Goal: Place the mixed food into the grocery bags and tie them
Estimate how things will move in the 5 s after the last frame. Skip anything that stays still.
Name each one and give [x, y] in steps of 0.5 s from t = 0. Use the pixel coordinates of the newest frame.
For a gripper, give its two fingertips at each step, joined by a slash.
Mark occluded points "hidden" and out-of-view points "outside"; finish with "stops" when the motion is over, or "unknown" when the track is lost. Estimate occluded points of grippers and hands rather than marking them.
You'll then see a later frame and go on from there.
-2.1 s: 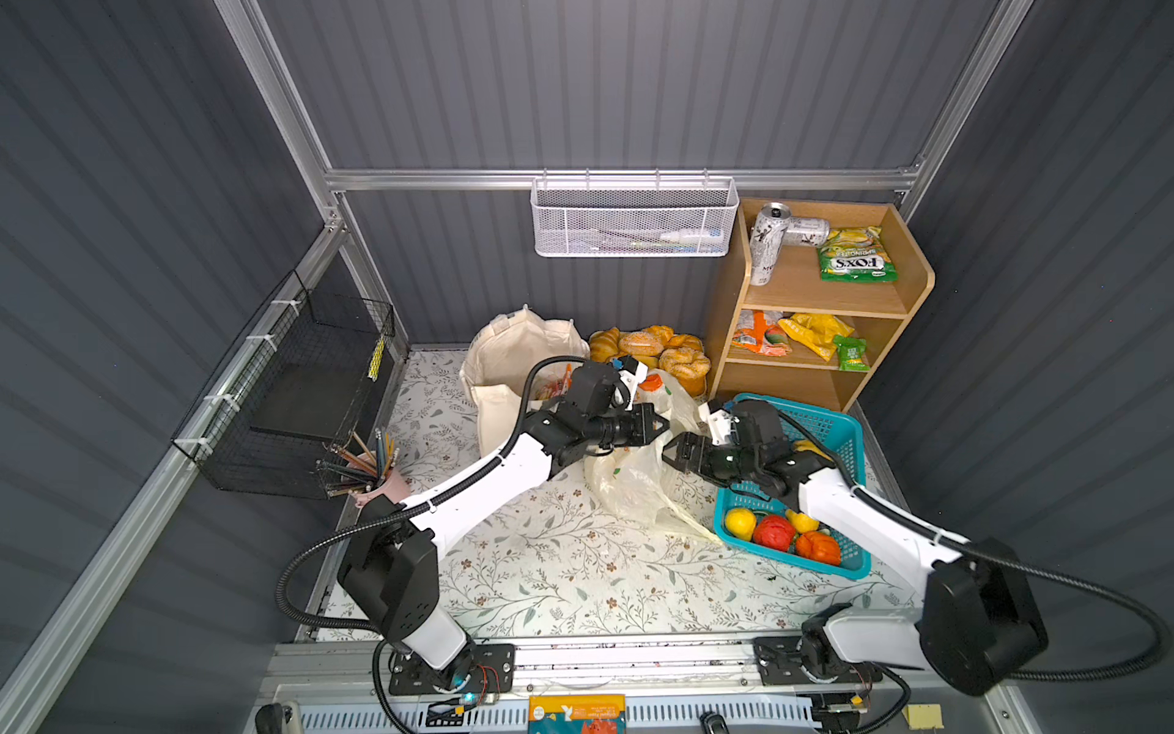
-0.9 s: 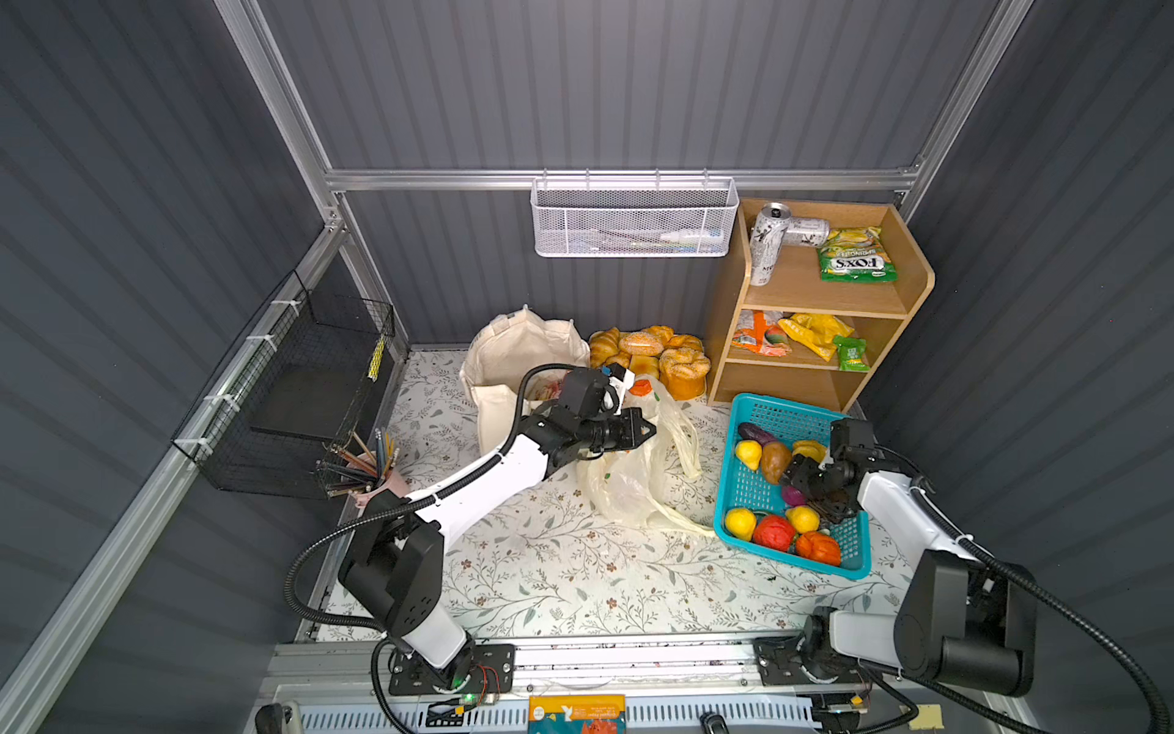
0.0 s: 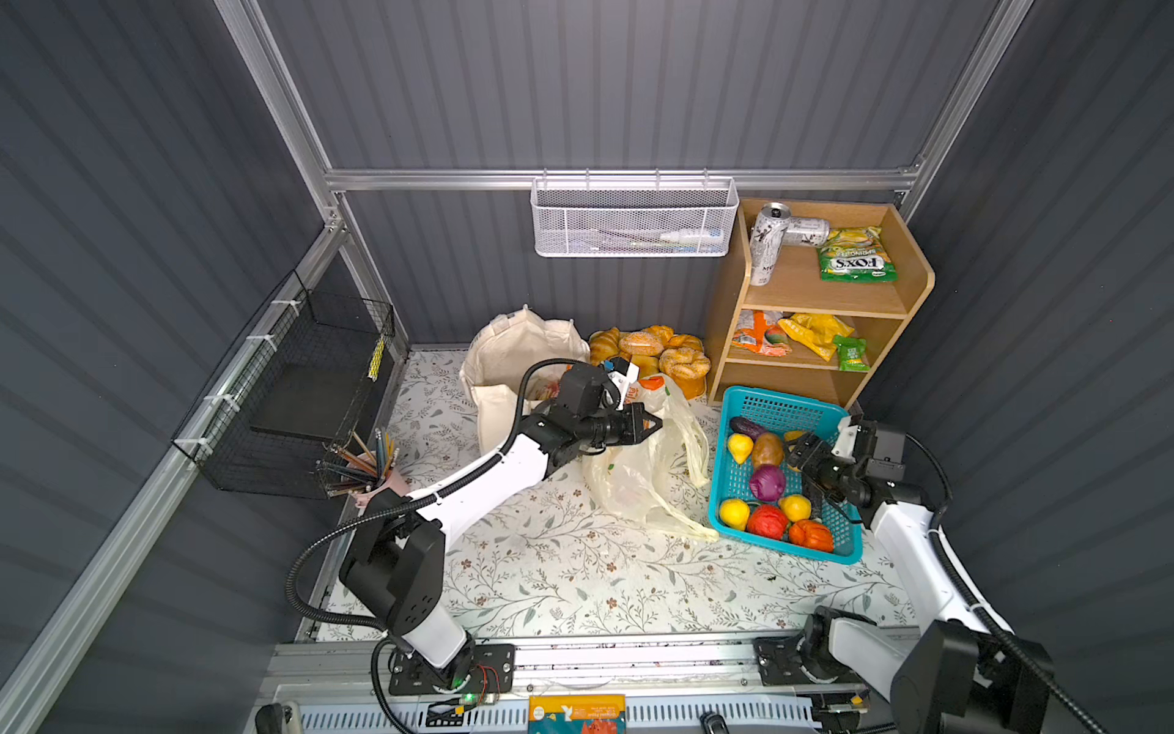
dark eggplant: [814, 495] [814, 495] [814, 495] [813, 494] [813, 492] [813, 492] [813, 492] [814, 492] [814, 488] [810, 483] [818, 459]
yellow lemon: hidden hidden hidden hidden [798, 457] [798, 457] [798, 457] [798, 457] [800, 456] [785, 489] [781, 483]
robot's right gripper: [785, 447]/[813, 470] [761, 465]/[789, 488] [736, 462]/[767, 479] [735, 466]/[768, 481] [790, 415]/[821, 439] [777, 443]/[806, 467] [765, 453]/[798, 474] [792, 475]/[819, 491] [797, 486]/[825, 500] [798, 491]/[811, 498] [806, 472]/[819, 479]

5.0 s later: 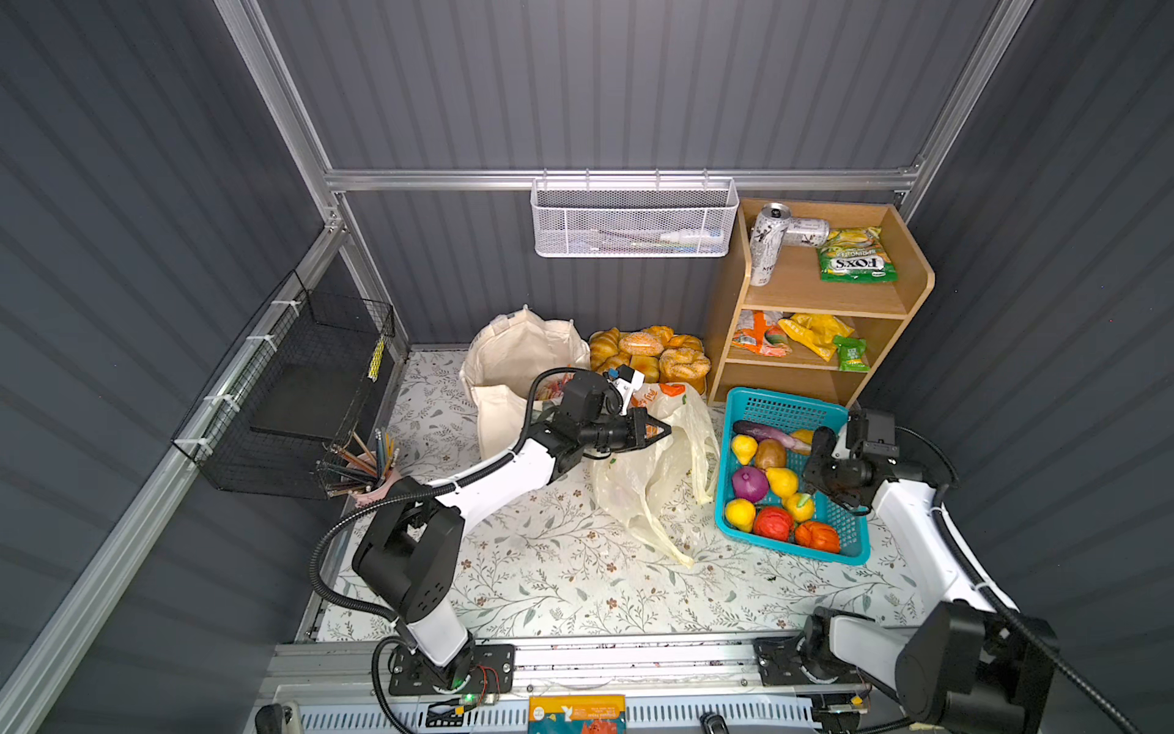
dark eggplant: [818, 459] [739, 459] [684, 481] hidden hidden [664, 457] stops
robot's right gripper: [806, 472]/[819, 479] [735, 468]/[745, 471] [677, 498]/[686, 499] [655, 448]/[664, 452] [637, 443]/[661, 451] [666, 460]/[696, 466] [738, 414]/[769, 427] [759, 420]/[795, 429] [747, 433]/[777, 434] [744, 432]/[772, 432] [753, 435]/[784, 441]

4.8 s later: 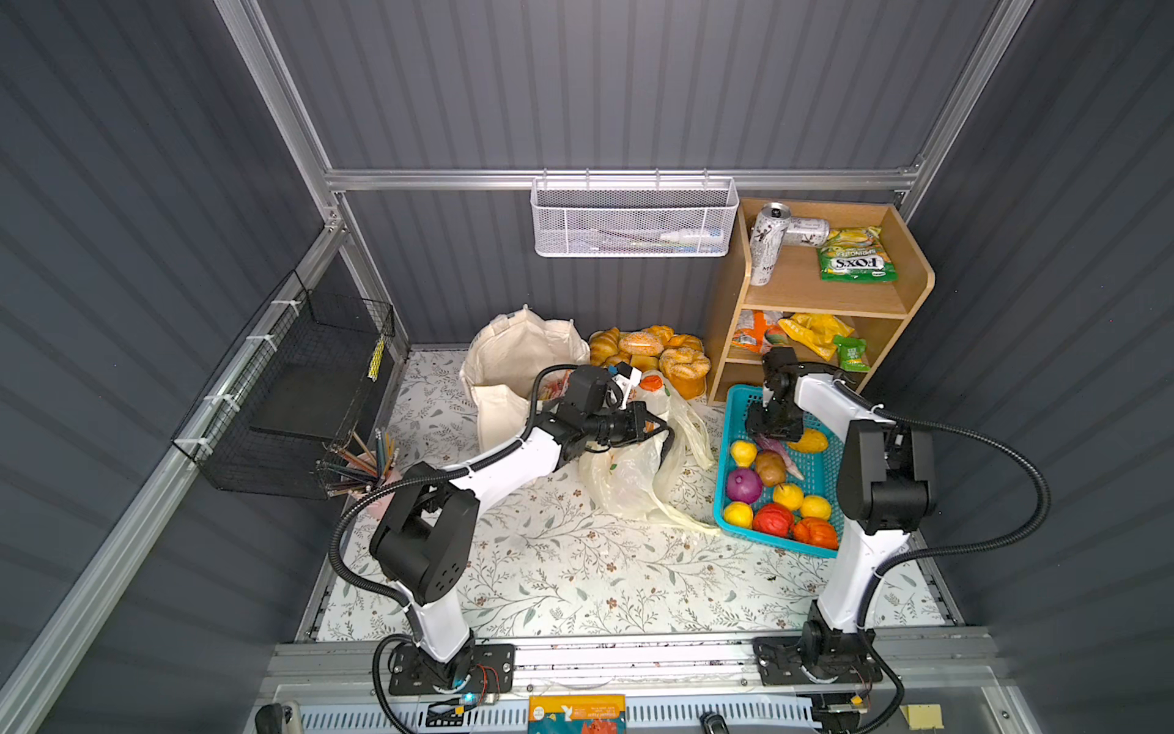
pale yellow plastic bag: [642, 453] [642, 453] [641, 453] [640, 453] [641, 442] [643, 428] [642, 419] [649, 418] [651, 417] [655, 412] [658, 421]
robot's left gripper: [666, 426]/[666, 426] [666, 426]/[666, 426] [666, 427]/[666, 427] [664, 421]/[664, 421] [659, 417]/[659, 417] [625, 357]/[638, 353] [607, 378]/[628, 375] [569, 399]/[599, 397] [579, 473]/[610, 473] [589, 490]/[615, 489] [640, 418]/[640, 418]
robot's right gripper: [752, 436]/[778, 439] [744, 431]/[774, 438] [736, 428]/[769, 436] [678, 448]/[711, 443] [683, 441]/[691, 439] [672, 409]/[673, 409] [676, 434]/[676, 434] [689, 436]/[690, 436] [690, 433]/[690, 434] [690, 432]/[691, 432] [697, 421]/[697, 422]

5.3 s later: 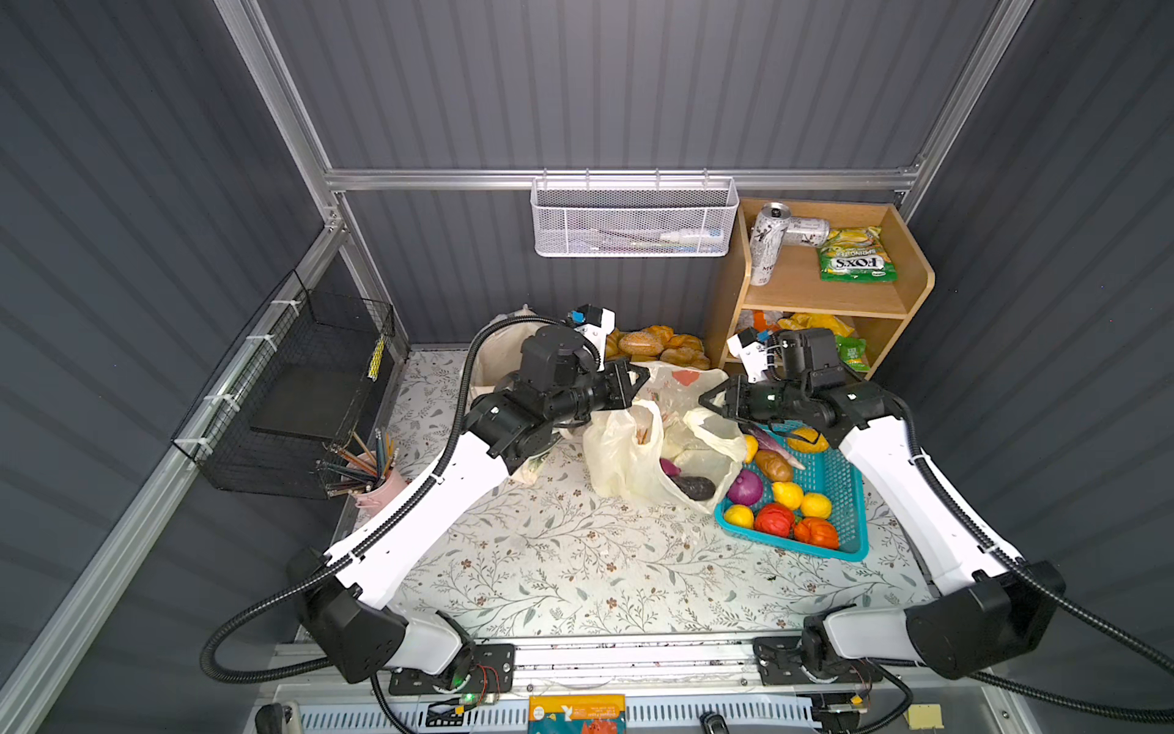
pale yellow plastic bag: [660, 442] [659, 442] [655, 444] [653, 442] [652, 437] [647, 422] [647, 420] [651, 435] stops
dark eggplant: [690, 486] [662, 490] [667, 493] [669, 491] [666, 490] hidden hidden hidden hidden hidden hidden
robot's left gripper: [648, 374]/[648, 374] [636, 404]/[636, 404] [636, 403]/[636, 403] [638, 390]/[638, 390] [632, 390]/[641, 387] [560, 357]/[599, 354] [612, 362]/[643, 382] [626, 413]/[652, 428] [645, 390]/[647, 391] [652, 397]/[652, 397] [657, 410]/[657, 410]
robot's right gripper: [700, 401]/[701, 401] [699, 387]/[718, 395] [662, 416]/[686, 415] [639, 421]/[661, 416] [636, 420]/[639, 419] [646, 384]/[647, 384] [647, 379]/[648, 379] [645, 383]/[645, 383] [643, 385]/[655, 383] [666, 376]/[692, 363] [649, 371]/[654, 367]

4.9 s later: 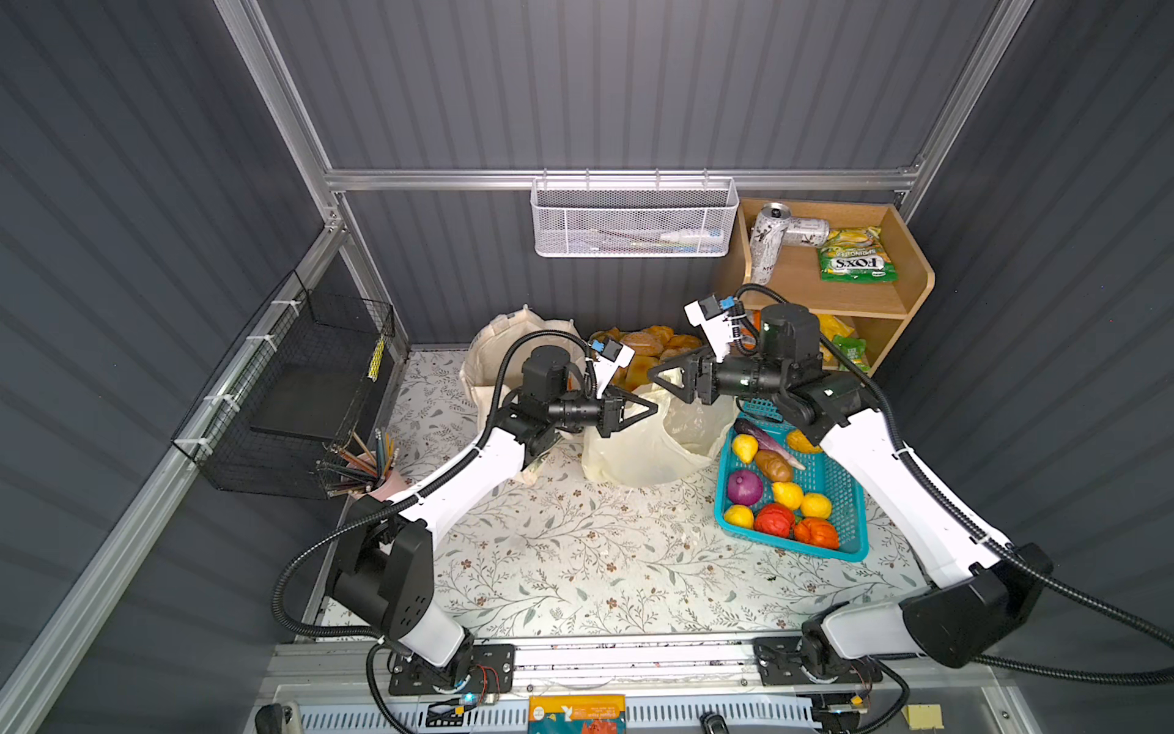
robot's left gripper: [657, 409]/[657, 409] [611, 379]/[629, 394] [639, 369]/[657, 393] [651, 376]/[669, 394] [658, 402]/[672, 414] [650, 408]/[650, 408] [652, 422]/[652, 422] [655, 425]/[655, 425] [638, 414]/[638, 414] [615, 387]/[615, 387] [633, 394]/[633, 394]
robot's right gripper: [648, 374]/[661, 365] [653, 365]/[654, 365] [649, 367]/[650, 367] [648, 368]/[648, 367] [647, 369]/[647, 369] [661, 357]/[681, 355] [695, 368]/[729, 366] [713, 369]/[745, 369] [725, 359]/[726, 359] [711, 408]/[712, 408] [697, 413]/[698, 413]

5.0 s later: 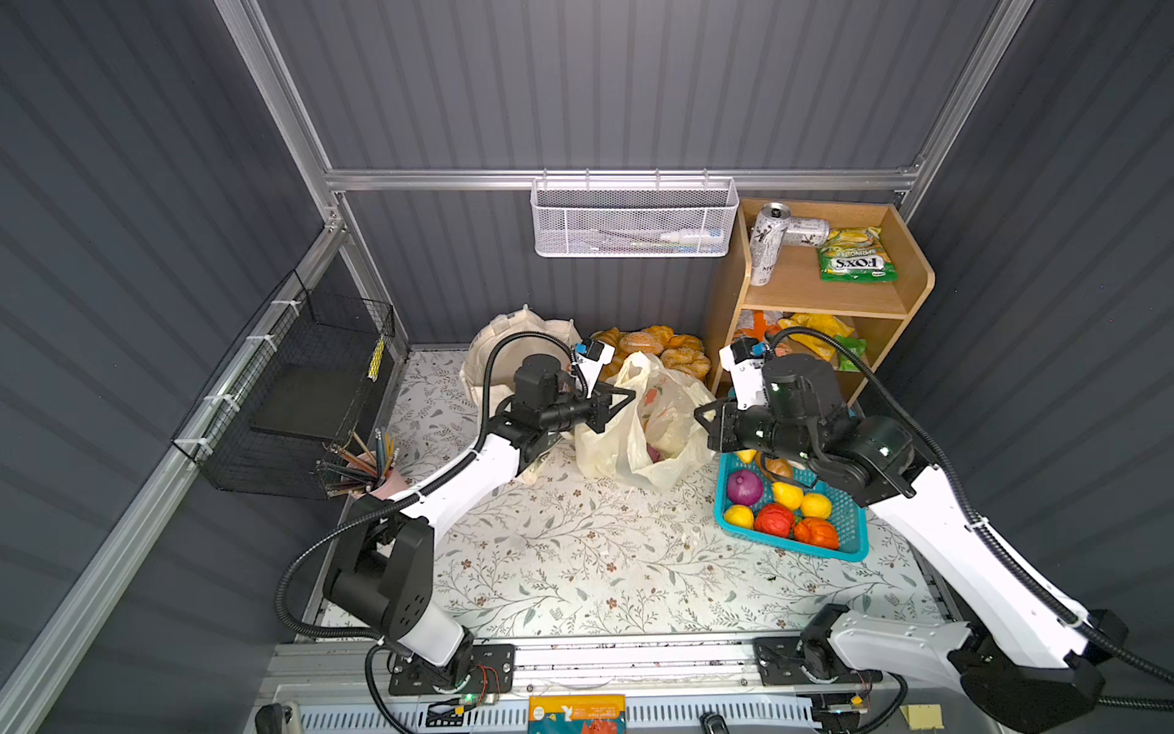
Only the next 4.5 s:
robot's left gripper: [633, 394]/[633, 394] [629, 388]/[629, 388] [632, 390]/[632, 390] [636, 393]/[636, 393] [636, 393]/[636, 393] [636, 390]/[636, 390] [602, 388]/[614, 399] [619, 367]/[634, 383] [617, 366]/[633, 384] [608, 359]/[627, 381]
robot's right gripper: [697, 413]/[698, 413] [691, 423]/[702, 422] [693, 367]/[728, 353] [629, 372]/[652, 351] [620, 353]/[639, 335] [617, 347]/[617, 346] [635, 338]/[636, 338] [624, 347]/[625, 346] stops

